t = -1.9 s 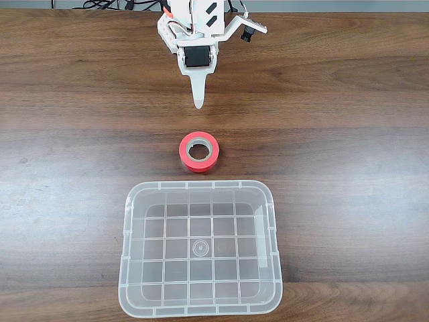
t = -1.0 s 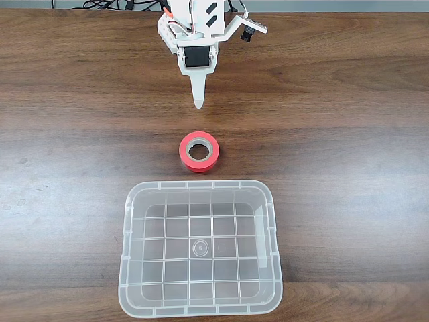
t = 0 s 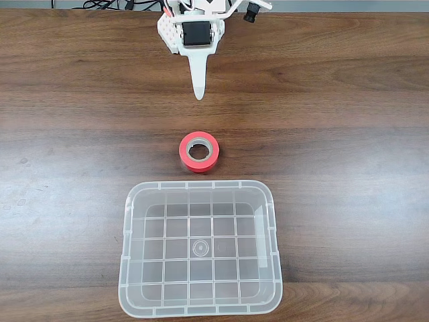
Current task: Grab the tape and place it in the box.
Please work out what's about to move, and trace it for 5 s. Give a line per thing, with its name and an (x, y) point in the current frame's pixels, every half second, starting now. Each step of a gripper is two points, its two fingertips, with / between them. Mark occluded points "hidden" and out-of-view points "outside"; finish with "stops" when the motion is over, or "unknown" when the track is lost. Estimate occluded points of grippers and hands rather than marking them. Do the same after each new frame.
red tape roll: (199, 152) (199, 152) (199, 152) (199, 152) (199, 152) (199, 152) (199, 152) (198, 149) (197, 147) (197, 134) (197, 130)
gripper: (199, 100)/(199, 100) (198, 79)/(198, 79) (200, 94)/(200, 94) (190, 129)/(190, 129) (188, 136)/(188, 141) (194, 137)/(197, 151) (195, 137)/(197, 150) (195, 137)/(196, 142) (195, 137)/(196, 141) (195, 123)/(195, 127) (194, 119)/(195, 123)

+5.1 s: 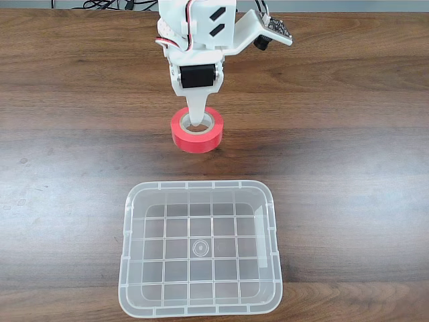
red tape roll: (196, 129) (201, 168) (206, 206) (210, 240) (209, 251) stops
gripper: (195, 119)/(195, 123) (206, 156)/(207, 160) (208, 215)/(209, 220) (208, 219)/(209, 225) (208, 220)/(211, 240) (208, 218)/(210, 236) (206, 183)/(206, 183) (204, 105)/(204, 105) (196, 49)/(196, 49) (198, 95)/(198, 95) (200, 104)/(200, 104)

